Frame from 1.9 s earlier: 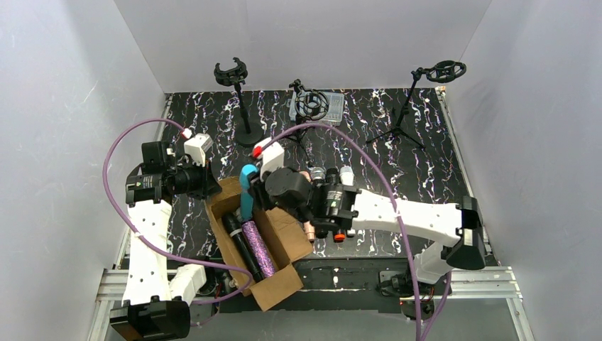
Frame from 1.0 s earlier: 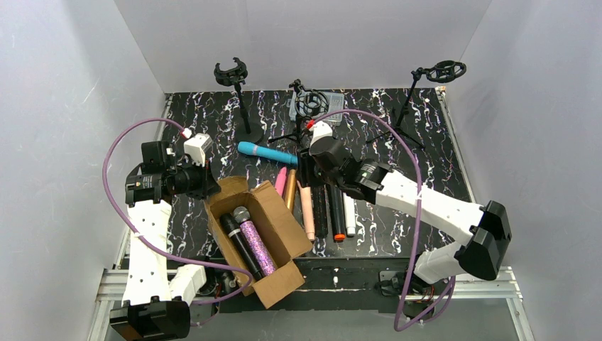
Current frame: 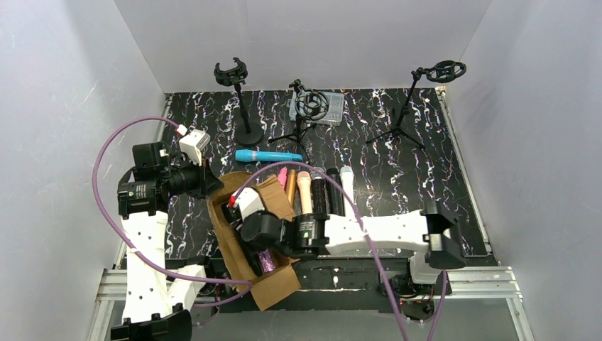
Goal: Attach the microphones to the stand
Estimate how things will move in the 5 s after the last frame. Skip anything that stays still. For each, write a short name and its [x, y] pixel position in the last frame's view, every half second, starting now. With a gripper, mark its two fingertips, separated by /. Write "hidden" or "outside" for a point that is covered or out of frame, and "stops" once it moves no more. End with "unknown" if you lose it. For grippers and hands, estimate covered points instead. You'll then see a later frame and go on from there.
black microphone with silver ring: [241, 241] [243, 241] [242, 240] [240, 237] [244, 227] [273, 210] [337, 186] [365, 189] [364, 196] stops
robot's right gripper: [242, 237]/[255, 225] [238, 244]/[251, 231] [232, 239]/[245, 226] [229, 236]/[239, 228] [232, 228]/[241, 219] [266, 217]/[276, 209] [349, 173]/[360, 173] [360, 185]/[371, 185] [359, 193]/[371, 194] [354, 174]/[374, 175] [314, 164]/[336, 160]

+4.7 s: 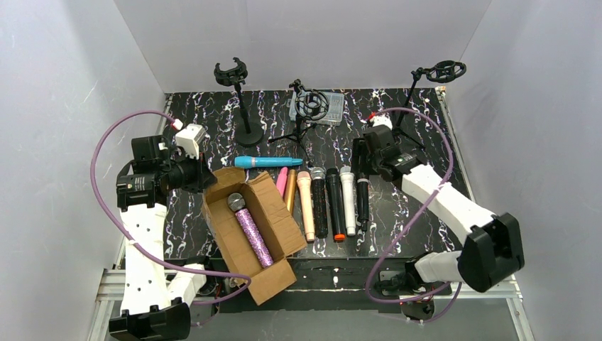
open cardboard box: [251, 233] [251, 233] [250, 235] [250, 235] [249, 234] [248, 232] [245, 225] [237, 203] [225, 177] [213, 172] [214, 172]
purple glitter microphone: [250, 231] [250, 231] [251, 232] [250, 232] [248, 229] [245, 226] [261, 207] [321, 172] [379, 182] [378, 194] [376, 196]
robot's left gripper: [217, 177]/[217, 177] [217, 180]/[217, 180] [216, 181]/[216, 181] [216, 182]/[216, 182] [217, 184]/[217, 184] [217, 187]/[217, 187] [216, 185]/[216, 185] [211, 175]/[211, 175] [200, 145]/[200, 145] [190, 115]/[212, 131] [169, 157]/[200, 163]
robot's right gripper: [353, 165]/[374, 165] [301, 169]/[322, 164] [237, 221]/[252, 209] [232, 234]/[250, 219] [233, 235]/[250, 221] [230, 243]/[245, 229] [232, 236]/[242, 227] [248, 185]/[260, 176] [360, 155]/[374, 155] [373, 180]/[386, 182] [374, 186]/[386, 188]

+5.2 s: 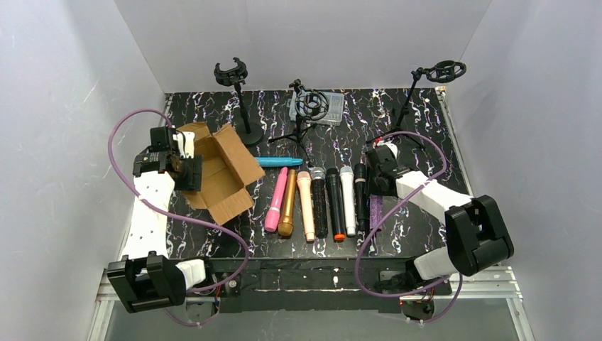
open cardboard box: [214, 172] [198, 170] [182, 169] [171, 168] stops
robot's left gripper: [179, 186]/[195, 188] [174, 176]/[174, 176] [145, 167]/[146, 167] [136, 144]/[167, 153] [189, 165]/[215, 172] [214, 152]/[237, 158] [229, 113]/[252, 116] [241, 99]/[251, 101] [247, 99]/[249, 99] [249, 81]/[250, 81] [243, 126]/[245, 128]
robot's right gripper: [370, 189]/[383, 191] [370, 193]/[383, 195] [366, 194]/[385, 197] [362, 181]/[389, 184] [370, 146]/[398, 151] [367, 146]/[395, 150] [362, 138]/[388, 140] [355, 130]/[377, 127] stops

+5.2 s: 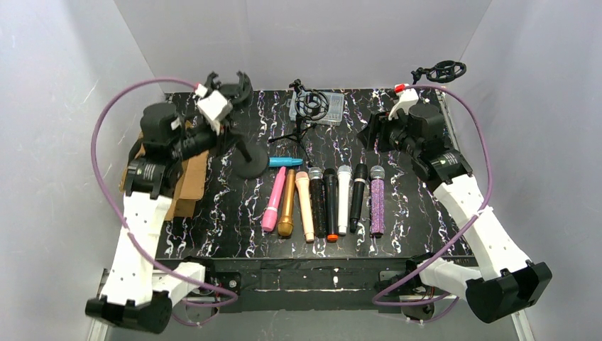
pink microphone: [274, 200] [274, 200] [274, 200] [274, 200] [274, 200] [275, 200] [272, 200] [277, 189] [262, 188] [241, 195] [235, 200]
black round-base microphone stand: [239, 126] [236, 184] [237, 197] [233, 196] stops
robot's left gripper: [243, 131]/[244, 132] [240, 187]/[241, 189] [241, 201]/[242, 202] [232, 193]/[248, 218] [222, 200]/[241, 223] [216, 197]/[237, 222] [215, 189]/[236, 217] [219, 187]/[235, 221] [231, 180]/[233, 197] [232, 184]/[232, 187] [232, 185]/[233, 190]
robot's right gripper: [357, 133]/[375, 130] [345, 140]/[362, 136] [299, 181]/[318, 173] [276, 204]/[297, 194] [266, 208]/[286, 199] [263, 210]/[282, 202] [268, 212]/[278, 208] [272, 197]/[285, 193] [252, 201]/[262, 194] [232, 217]/[242, 209] [231, 222]/[241, 213]

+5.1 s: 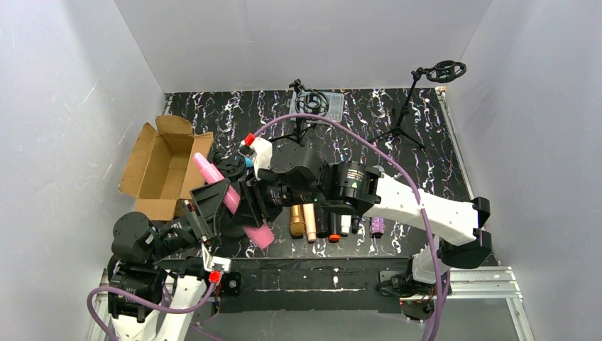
pink microphone: [234, 201] [232, 202] [227, 196] [221, 168] [228, 165] [229, 142] [221, 122] [219, 126] [223, 125] [221, 133] [222, 136]
robot's left gripper: [232, 184]/[233, 190] [231, 185]/[231, 188] [218, 179]/[223, 188] [226, 173]/[233, 181] [237, 175]/[243, 184] [223, 162]/[248, 184] [202, 173]/[231, 189] [197, 176]/[218, 185] [192, 172]/[223, 184] [193, 173]/[224, 185] [204, 187]/[232, 201]
robot's right gripper: [232, 221]/[241, 212] [230, 224]/[240, 215] [232, 155]/[254, 134] [254, 165]/[268, 137] [219, 177]/[226, 153] [217, 148]/[223, 137] [204, 121]/[212, 111] [210, 125]/[219, 116] [211, 130]/[219, 121] [213, 144]/[220, 136] [212, 146]/[219, 138]

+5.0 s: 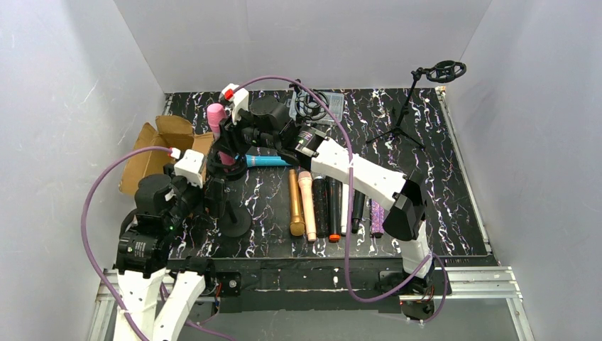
pink microphone: [222, 136] [224, 136] [227, 136] [233, 129] [236, 96] [241, 55] [249, 34] [258, 39] stops
black round-base microphone stand: [230, 195] [230, 195] [231, 194] [230, 190] [232, 164] [237, 123] [249, 90] [255, 92] stops
robot's left gripper: [199, 179]/[228, 192] [215, 190]/[235, 203] [228, 184]/[234, 188] [230, 175]/[236, 179] [232, 141]/[238, 144] [242, 90]/[248, 93] [255, 73]/[260, 76] [257, 76]/[263, 80] [243, 87]/[264, 101] [224, 102]/[247, 115] [202, 124]/[229, 135]
robot's right gripper: [212, 145]/[220, 137] [210, 152]/[222, 139] [213, 152]/[230, 133] [228, 146]/[247, 123] [261, 149]/[282, 128] [277, 153]/[299, 136] [287, 147]/[309, 132] [293, 139]/[314, 126] [298, 126]/[323, 114] [300, 109]/[327, 98] [244, 181]/[261, 157]

